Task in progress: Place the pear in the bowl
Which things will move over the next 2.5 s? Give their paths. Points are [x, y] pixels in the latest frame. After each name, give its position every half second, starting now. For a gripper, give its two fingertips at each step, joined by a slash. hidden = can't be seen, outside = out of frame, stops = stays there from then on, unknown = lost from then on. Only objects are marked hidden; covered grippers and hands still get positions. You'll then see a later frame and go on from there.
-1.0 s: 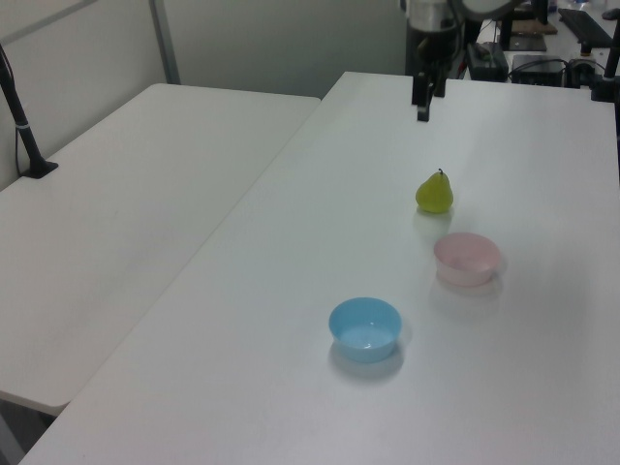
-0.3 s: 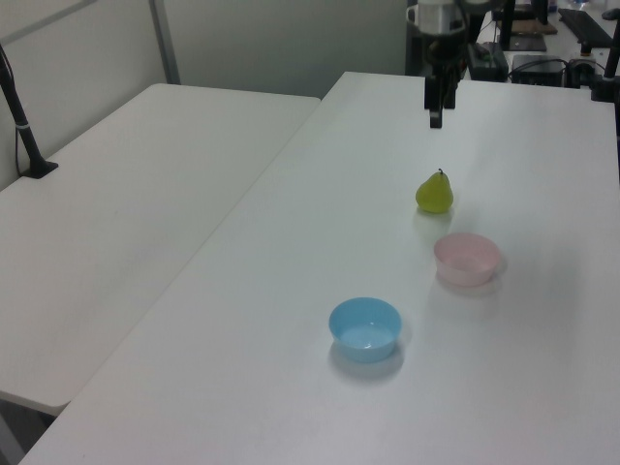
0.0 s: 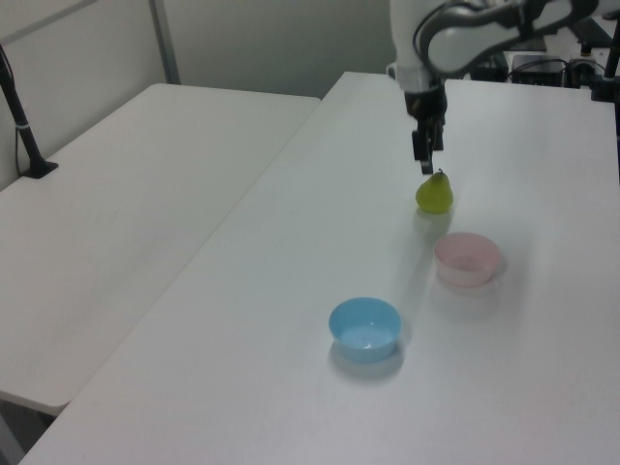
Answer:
green pear: [435, 195] [435, 194] [432, 168] [451, 188] [459, 234] [461, 252]
black robot gripper: [427, 173]/[438, 150] [428, 206]/[436, 189] [425, 177]/[433, 164] [445, 199]/[452, 182] [453, 244]/[459, 225] [442, 226]/[445, 204]

